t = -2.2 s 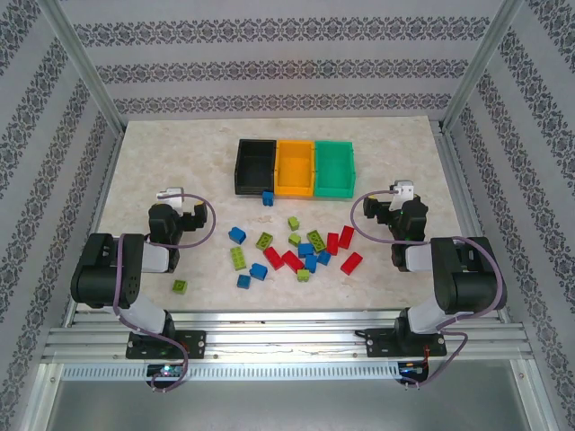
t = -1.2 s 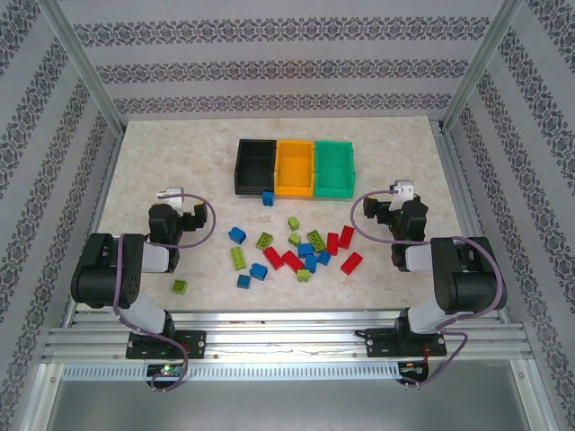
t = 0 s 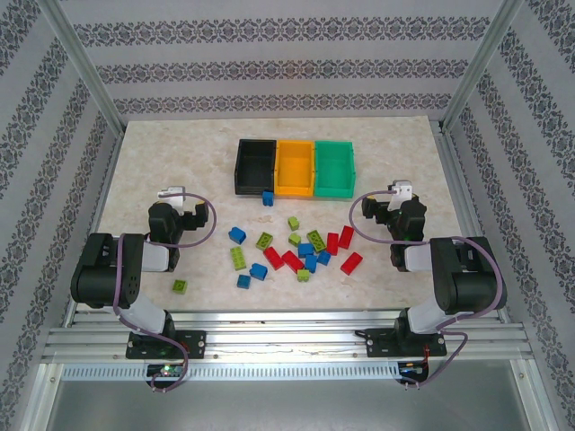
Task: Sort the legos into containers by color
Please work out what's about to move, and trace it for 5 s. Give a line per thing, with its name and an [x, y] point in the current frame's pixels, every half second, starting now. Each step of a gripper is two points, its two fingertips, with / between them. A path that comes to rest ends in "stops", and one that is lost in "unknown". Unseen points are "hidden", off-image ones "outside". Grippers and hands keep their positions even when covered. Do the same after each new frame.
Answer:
long red lego brick: [346, 237] [346, 237] [346, 237] [345, 237] [344, 237] [341, 225] [337, 178] [331, 161] stops
robot's left gripper: [170, 201]/[200, 202] [159, 181]/[191, 180] [158, 186]/[187, 176] [168, 229]/[197, 217] [173, 236]/[200, 223] [174, 242]/[201, 229] [171, 243]/[198, 229] [170, 244]/[198, 230] [166, 242]/[194, 228] [161, 246]/[189, 230] [166, 246]/[193, 231]
robot's right gripper: [370, 194]/[400, 193] [380, 176]/[411, 179] [351, 219]/[375, 230] [342, 233]/[366, 238] [337, 230]/[354, 233] [339, 228]/[347, 230] [329, 155]/[338, 156] [322, 184]/[338, 185] [330, 245]/[347, 245] [322, 239]/[338, 239] [331, 237]/[347, 238]

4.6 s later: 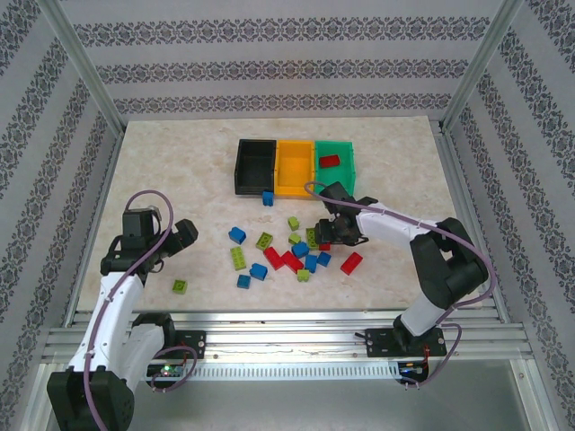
long red lego brick: [325, 240] [332, 240] [331, 239] [331, 216] [332, 179] [334, 172] [335, 180] stops
long red lego brick: [351, 263] [351, 263] [351, 263] [351, 263] [351, 263] [351, 263] [351, 263] [351, 263] [343, 257] [335, 251] [332, 250]
robot's left gripper: [163, 246]/[190, 230] [166, 246]/[193, 230] [166, 246]/[193, 230] [167, 247]/[193, 231] [169, 247]/[195, 231] [171, 247]/[197, 231] [174, 246]/[200, 232] [179, 247]/[204, 232] stops
robot's right gripper: [321, 239]/[337, 239] [332, 235]/[348, 236] [325, 238]/[341, 238] [325, 234]/[333, 234] [333, 167]/[341, 169] [328, 171]/[341, 173] [341, 240]/[355, 241] [351, 268]/[367, 273] [343, 263]/[359, 268] [330, 253]/[347, 256] [328, 242]/[344, 244]

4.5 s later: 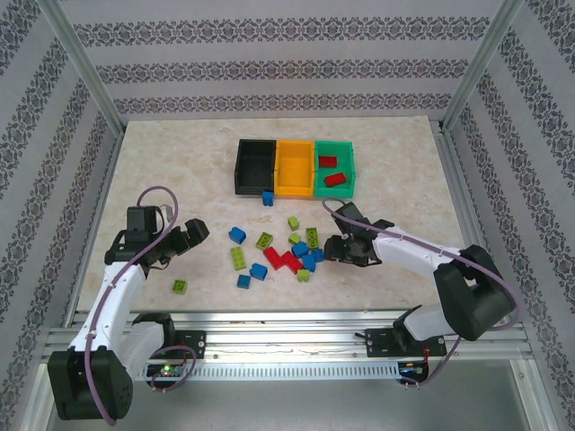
long red lego brick: [335, 251] [332, 250] [329, 248] [328, 240] [331, 208] [334, 175] [331, 167] [326, 173] stops
robot's left gripper: [180, 246]/[204, 231] [180, 246]/[204, 231] [180, 246]/[204, 231] [180, 246]/[205, 231] [180, 246]/[205, 231] [179, 246]/[204, 231] [177, 247]/[202, 232] [178, 249]/[203, 234] [207, 250]/[229, 238] [236, 250]/[260, 245] [254, 256]/[277, 254]
robot's right gripper: [330, 254]/[347, 256] [328, 242]/[344, 244] [326, 246]/[342, 248] [320, 245]/[336, 246] [326, 245]/[332, 245] [333, 178]/[339, 178] [327, 162]/[337, 164] [332, 186]/[343, 187] [318, 219]/[329, 216] [320, 211]/[331, 209] [327, 209]/[340, 208]

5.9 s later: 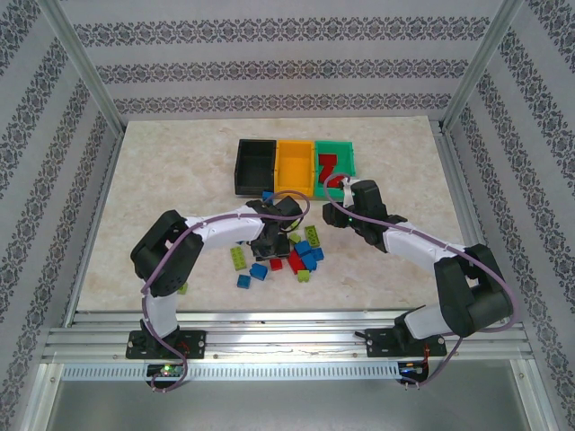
long red lego brick: [275, 259] [283, 248] [316, 196] [328, 166] stops
robot's left gripper: [268, 258]/[281, 257] [279, 245]/[288, 244] [319, 191]/[327, 191] [320, 159]/[333, 157] [313, 171]/[331, 169] [291, 207]/[307, 203] [274, 252]/[291, 250] [276, 262]/[294, 261] [278, 263]/[290, 263] [270, 261]/[287, 263] [275, 260]/[293, 261]
robot's right gripper: [326, 209]/[338, 208] [334, 206]/[346, 207] [348, 203]/[359, 206] stops

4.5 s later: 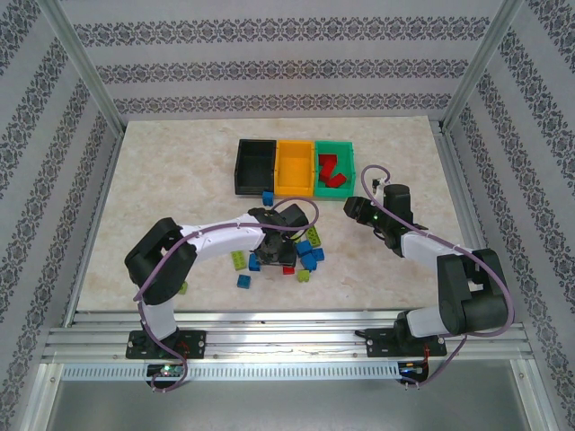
long red lego brick: [288, 263] [288, 263] [289, 260] hidden hidden hidden [341, 157] stops
robot's left gripper: [270, 261]/[287, 263] [275, 259]/[293, 261] [283, 263]/[292, 264] [310, 217]/[318, 217] [341, 161]/[349, 160] [336, 155]/[343, 153] [334, 150]/[350, 146] [327, 149]/[344, 146] [266, 183]/[283, 179] [228, 188]/[243, 180] [218, 192]/[231, 181]
robot's right gripper: [347, 202]/[357, 206] [347, 203]/[356, 207] [347, 203]/[356, 207] [346, 203]/[356, 207] [351, 201]/[361, 205] [352, 202]/[362, 206] [352, 201]/[361, 205] [351, 201]/[360, 206] [340, 216]/[348, 220] [307, 239]/[321, 238] [306, 230]/[325, 227]

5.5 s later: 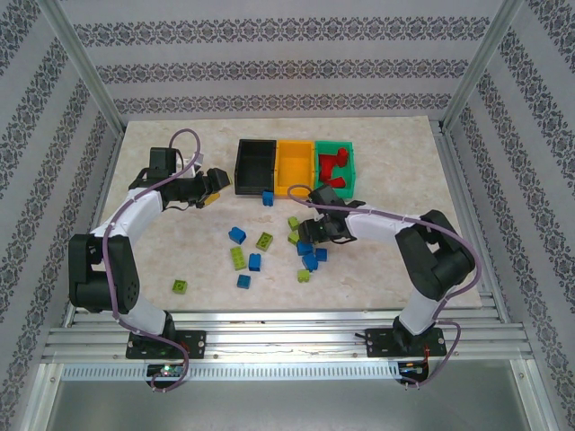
long lime green lego brick: [308, 234] hidden hidden hidden [296, 165] [296, 165] hidden hidden hidden hidden [297, 163]
small lime green lego brick: [293, 223] [293, 223] [293, 223] [293, 223] [293, 223] hidden hidden hidden hidden hidden [287, 171]
robot's right gripper: [305, 236]/[322, 233] [308, 234]/[318, 232] [291, 182]/[301, 181] [291, 171]/[304, 171] [292, 223]/[305, 221] [287, 225]/[298, 223] [289, 223]/[295, 222] [288, 216]/[293, 215] [282, 172]/[288, 171] [286, 179]/[297, 180] [278, 220]/[289, 219]

